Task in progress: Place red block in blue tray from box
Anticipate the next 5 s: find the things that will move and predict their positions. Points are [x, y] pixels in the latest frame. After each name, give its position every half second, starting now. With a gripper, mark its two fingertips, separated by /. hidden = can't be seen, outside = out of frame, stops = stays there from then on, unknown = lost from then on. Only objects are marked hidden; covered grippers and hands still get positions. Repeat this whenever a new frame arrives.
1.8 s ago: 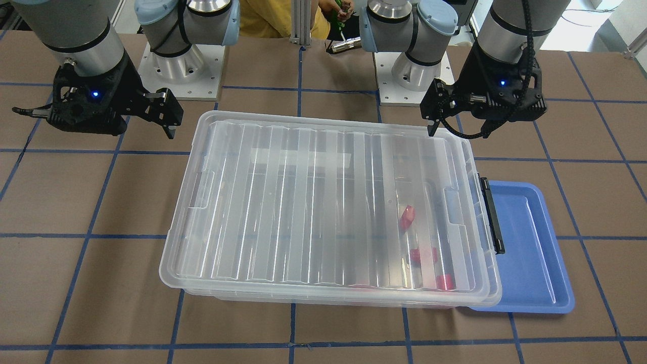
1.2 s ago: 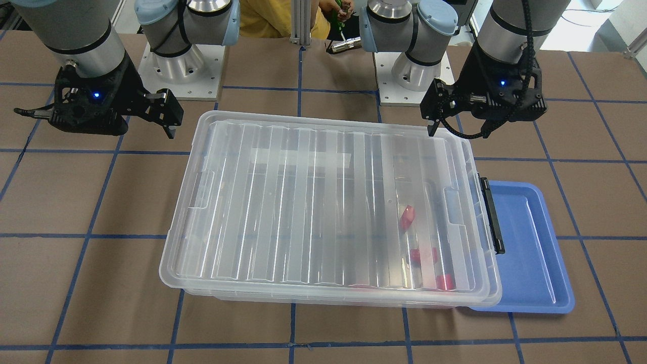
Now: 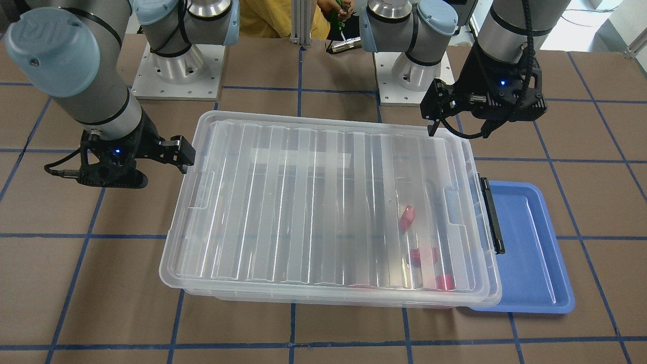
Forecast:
clear plastic box lid: [330, 207] [330, 207] [330, 207] [319, 207] [297, 207] [278, 207] [262, 206] [250, 205] [239, 205] [228, 204] [228, 204]
robot's right gripper: [184, 169]/[136, 167] [187, 186]/[141, 184] [189, 192]/[144, 190] [183, 194]/[138, 192] [160, 197]/[115, 195] [134, 200]/[89, 195] [121, 199]/[75, 194] [104, 198]/[58, 194] [93, 197]/[46, 193] [87, 196]/[39, 192] [86, 196]/[38, 191]

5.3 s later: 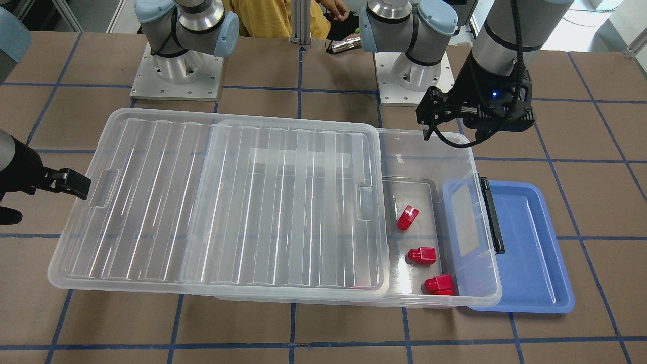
robot's left gripper: [474, 141]/[428, 138] [449, 170]/[408, 165] [434, 190]/[396, 183] [431, 199]/[394, 191] [429, 206]/[393, 199] [424, 212]/[390, 205] [420, 214]/[387, 207] [421, 214]/[387, 210] [419, 215]/[387, 213] [417, 217]/[387, 216] [409, 220]/[395, 219]
robot's right gripper: [84, 194]/[35, 189] [78, 163]/[26, 158] [106, 131]/[54, 124] [151, 130]/[100, 124] [152, 128]/[100, 122] [152, 121]/[100, 114] [151, 119]/[100, 111] stops

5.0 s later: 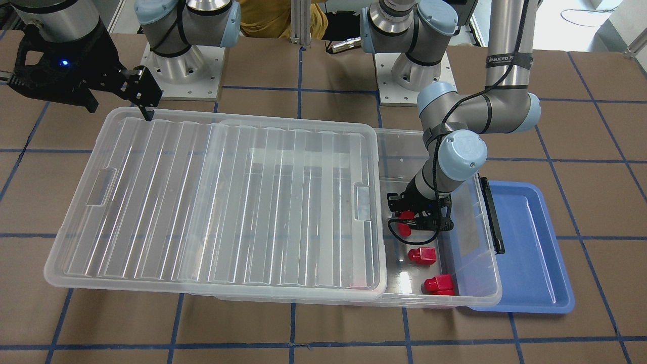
red block: [404, 222] [411, 224] [419, 224] [453, 208] [490, 204] [531, 220] [535, 229] [525, 236] [515, 242] stops
robot's left gripper: [409, 220]/[395, 219] [409, 223]/[397, 222] [420, 220]/[407, 220] [440, 196]/[426, 195] [504, 192]/[489, 191] [543, 210]/[530, 208] [530, 235]/[518, 233] [520, 239]/[509, 238] [540, 237]/[511, 234] [559, 202]/[519, 198] [498, 160]/[449, 156]
robot's right gripper: [149, 117]/[97, 109] [149, 116]/[97, 108] [149, 115]/[97, 108] [149, 115]/[97, 107] [149, 115]/[97, 107] [149, 115]/[96, 107] [149, 115]/[97, 107] [149, 115]/[97, 107] [150, 116]/[98, 108] [147, 117]/[95, 108] [113, 134]/[63, 122]

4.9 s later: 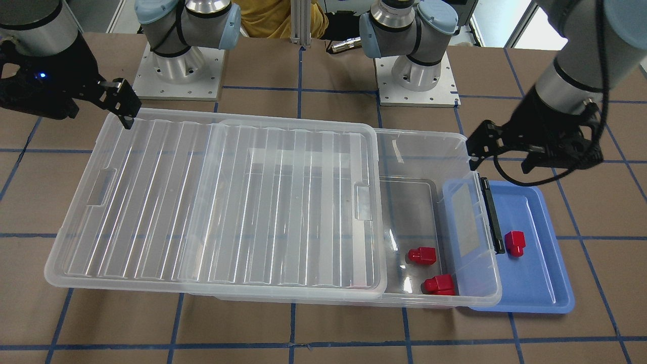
clear plastic box lid: [225, 204] [225, 204] [225, 204] [225, 204] [229, 204] [242, 205] [267, 206] [288, 207] [306, 207] [316, 207] [325, 207]
robot's left gripper: [520, 171]/[473, 167] [475, 144]/[424, 139] [483, 144]/[434, 140] stops
robot's right gripper: [127, 126]/[76, 115] [72, 152]/[23, 142] [56, 175]/[8, 169] [71, 182]/[25, 177] [78, 181]/[34, 177] [94, 183]/[49, 181] [122, 186]/[78, 185] [142, 187]/[99, 185] [161, 187]/[118, 185] [173, 185]/[130, 185] [180, 184]/[137, 184]

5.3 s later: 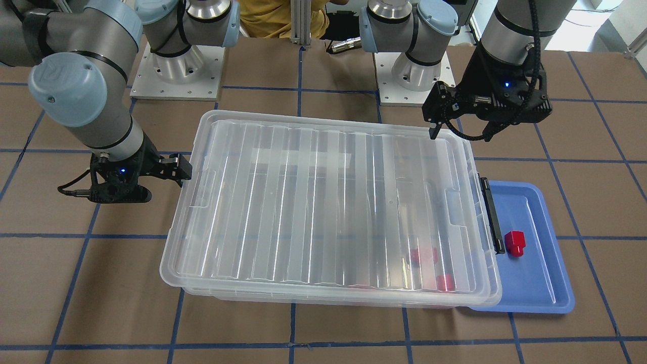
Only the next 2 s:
robot's right gripper: [182, 183]/[138, 184] [172, 171]/[123, 172] [165, 132]/[114, 131] [167, 121]/[117, 118] [171, 121]/[122, 120]

